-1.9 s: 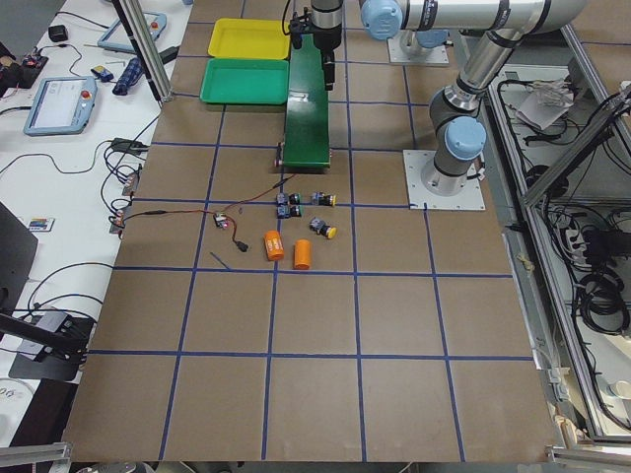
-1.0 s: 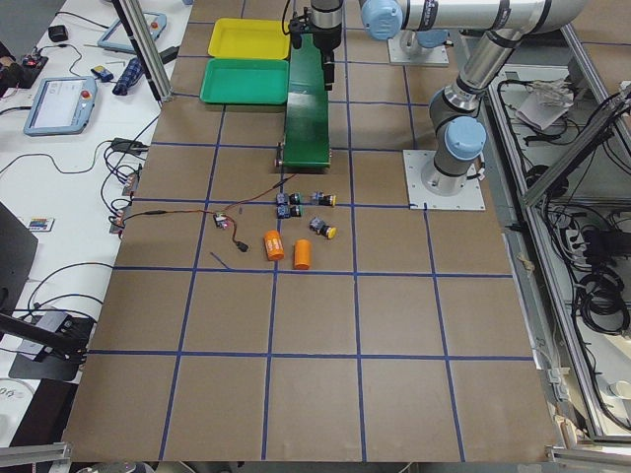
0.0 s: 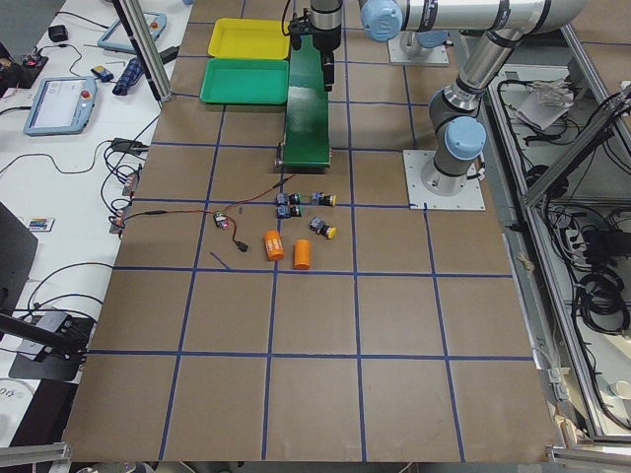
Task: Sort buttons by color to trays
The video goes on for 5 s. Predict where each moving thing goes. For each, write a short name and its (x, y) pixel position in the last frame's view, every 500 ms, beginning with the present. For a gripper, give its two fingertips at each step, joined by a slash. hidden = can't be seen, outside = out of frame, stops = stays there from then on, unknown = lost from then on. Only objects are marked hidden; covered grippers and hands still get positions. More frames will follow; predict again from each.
robot's left gripper: (328, 91)/(326, 71) (328, 91)/(326, 71) (329, 96)/(326, 75) (314, 133)/(308, 110) (286, 176)/(279, 153) (267, 217)/(263, 193) (264, 242)/(260, 218) (265, 248)/(262, 225) (266, 250)/(263, 226) (268, 251)/(265, 228) (268, 255)/(266, 232)

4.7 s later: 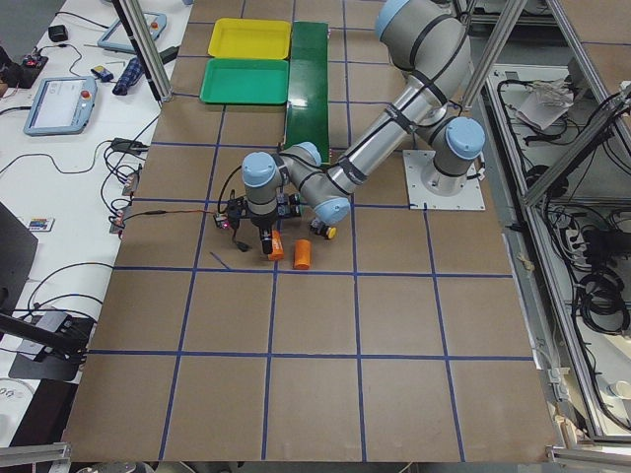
orange cylinder with white print: (273, 245) (274, 245) (274, 245) (274, 238) (274, 225) (283, 189) (293, 149) (297, 146) (301, 146) (301, 143) (301, 140)
robot's left gripper: (268, 252)/(266, 228) (268, 256)/(266, 233) (270, 256)/(267, 233) (271, 256)/(270, 234) (269, 240)/(270, 219) (266, 187)/(272, 167) (286, 156)/(292, 138) (293, 152)/(300, 135) (294, 153)/(301, 135) (295, 150)/(302, 131) (281, 149)/(287, 128)

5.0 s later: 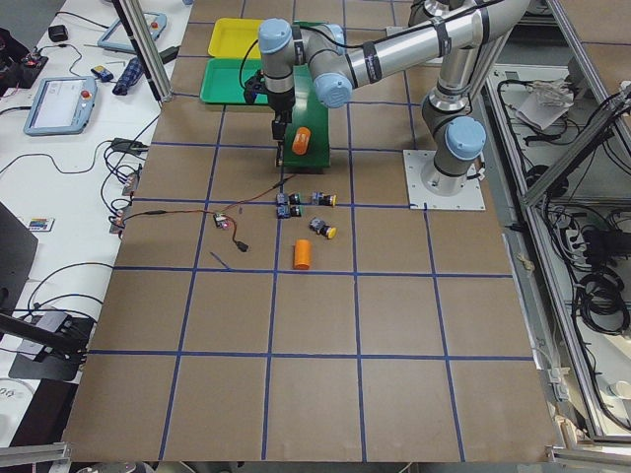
orange cylinder with white print: (301, 140) (301, 136) (301, 132) (301, 128) (302, 124) (302, 120) (302, 117) (303, 113) (303, 109) hidden hidden
plain orange cylinder: (302, 254) (302, 254) (302, 254) (302, 254) (302, 254) (304, 254) (305, 254) (306, 254) (309, 253) (297, 212) (290, 173)
robot's left gripper: (282, 145)/(288, 125) (280, 197)/(284, 172) (284, 242)/(287, 216) (285, 262)/(289, 236) (289, 268)/(292, 242) (289, 265)/(292, 239) (293, 265)/(296, 239) (299, 267)/(302, 241) (304, 266)/(307, 242) (292, 241)/(296, 217) (283, 176)/(288, 154)

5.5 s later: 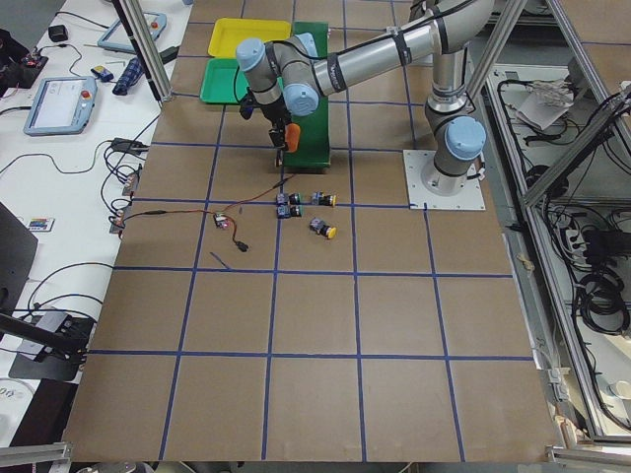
orange cylinder with white print: hidden hidden (304, 93) (305, 90) (305, 87) (305, 83) (305, 80) (305, 77) (305, 74) (306, 71) hidden
plain orange cylinder: (292, 137) (296, 140) (300, 143) (300, 141) (300, 137) (301, 133) (301, 130) (301, 126) (301, 123) (301, 119) (303, 116)
yellow push button: (322, 229) (322, 229) (322, 229) (322, 229) (322, 229) (322, 229) (322, 229) (322, 229) (323, 226) (323, 213) (316, 181)
robot's left gripper: (287, 150)/(292, 131) (291, 157)/(296, 139) (295, 154)/(300, 135) (295, 146)/(299, 126) (287, 175)/(293, 152) (293, 212)/(304, 189) (303, 227)/(315, 205) (306, 230)/(320, 210) (310, 229)/(318, 215) (310, 215)/(315, 205) (299, 170)/(300, 161)

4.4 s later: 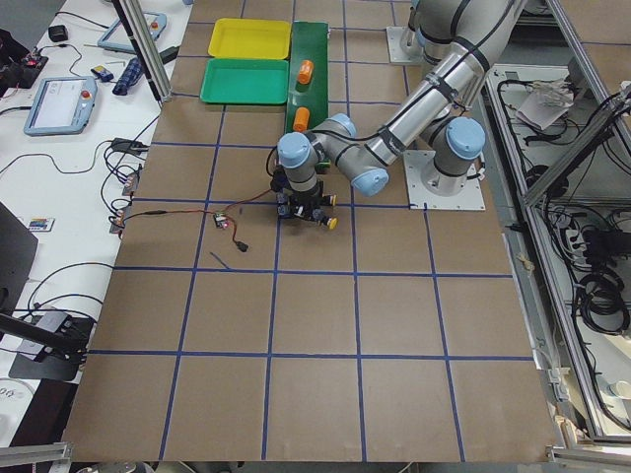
orange cylinder with white print: (306, 71) hidden hidden hidden (309, 60) (309, 58) (309, 55) (310, 52) (310, 49) (310, 46) (310, 43)
plain orange cylinder: (301, 119) (302, 116) (304, 114) hidden hidden hidden (307, 98) (307, 96) (307, 93) (307, 90) (307, 86)
yellow push button: (324, 219) (317, 187) (310, 155) (303, 142) (300, 145) hidden hidden hidden (299, 128) hidden hidden
robot's left gripper: (312, 219)/(317, 210) (300, 178)/(303, 169) (295, 150)/(294, 141) (293, 148)/(292, 139) (289, 150)/(288, 141) (285, 153)/(284, 132) (281, 193)/(282, 169) (303, 212)/(305, 188) (318, 210)/(320, 186) (322, 210)/(325, 188) (322, 205)/(323, 195)
robot's right gripper: outside outside outside outside outside outside outside outside outside outside (298, 0)/outside

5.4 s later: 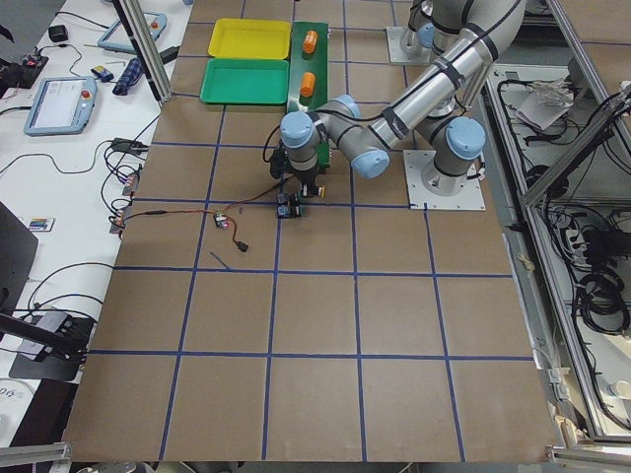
orange cylinder with white print: (310, 41) (310, 39) (310, 37) (310, 34) (310, 32) (311, 29) (311, 26) (311, 24) (311, 22) stops
plain orange cylinder: (308, 84) hidden hidden hidden hidden hidden (308, 66) (308, 64) (308, 61) (308, 59) (309, 56)
yellow push button: hidden hidden (301, 111) (301, 109) (301, 106) (300, 103) (300, 100) (300, 97) (300, 94) (300, 91) (301, 88)
yellow push button: (313, 191) (307, 173) (302, 155) (300, 146) (300, 145) hidden hidden hidden (300, 131) hidden hidden
robot's left gripper: (311, 196)/(313, 188) (295, 159)/(295, 150) (298, 150)/(297, 143) (300, 153)/(300, 145) (301, 153)/(301, 132) (287, 166)/(288, 144) (287, 204)/(289, 181) (292, 215)/(293, 198) (293, 220)/(294, 203) (295, 220)/(295, 207) (293, 211)/(293, 202)
robot's right gripper: (297, 2)/outside (292, 4)/outside (291, 4)/outside (289, 8)/outside (287, 11)/outside (285, 12)/outside (284, 14)/(285, 0) (286, 18)/(285, 4) (295, 36)/(293, 22) (296, 57)/(295, 43) (290, 78)/(288, 65)

